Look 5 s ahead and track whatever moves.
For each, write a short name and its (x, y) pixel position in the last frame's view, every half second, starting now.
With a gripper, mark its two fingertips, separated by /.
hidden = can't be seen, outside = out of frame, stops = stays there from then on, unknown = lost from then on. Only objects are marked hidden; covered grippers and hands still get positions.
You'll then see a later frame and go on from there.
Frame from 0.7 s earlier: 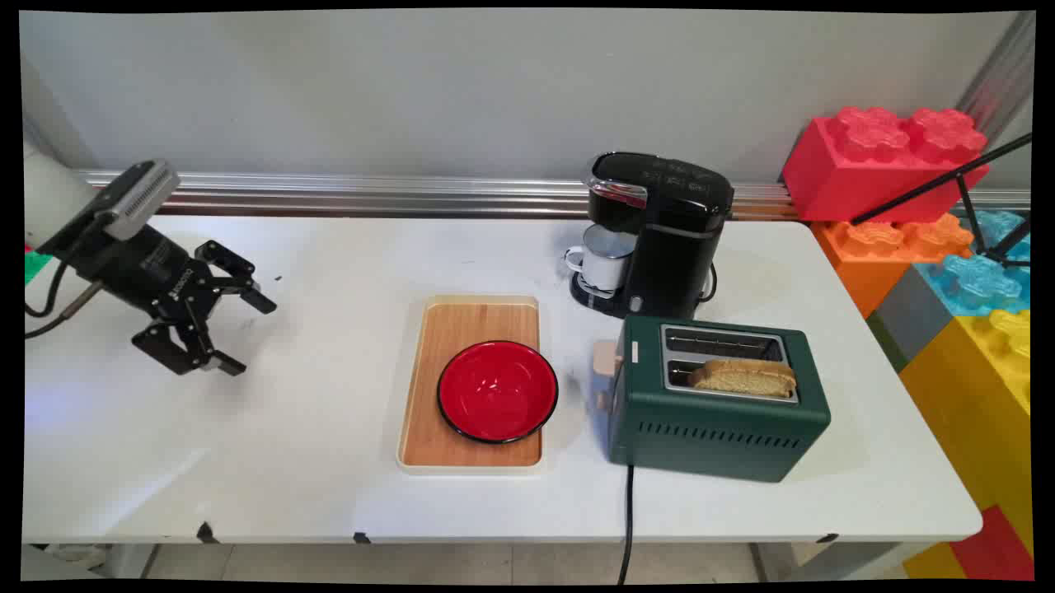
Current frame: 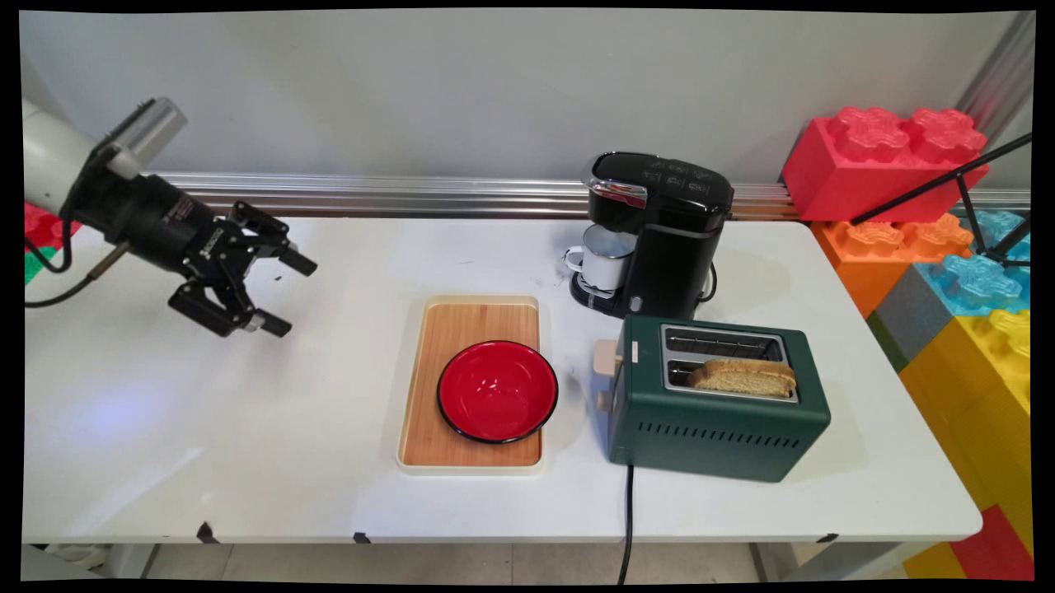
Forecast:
beige toaster lever: (605, 357) (605, 357) (605, 357) (605, 357) (605, 357) (605, 357) (604, 361) (603, 370) (601, 379) stops
robot gripper: (313, 270)/(287, 331) (356, 268)/(338, 309) (399, 265)/(388, 288) (459, 268)/(454, 278) (545, 290)/(540, 299) (594, 317)/(589, 326) (609, 335)/(604, 343) (612, 349)/(607, 357) (612, 361)/(607, 369) stops

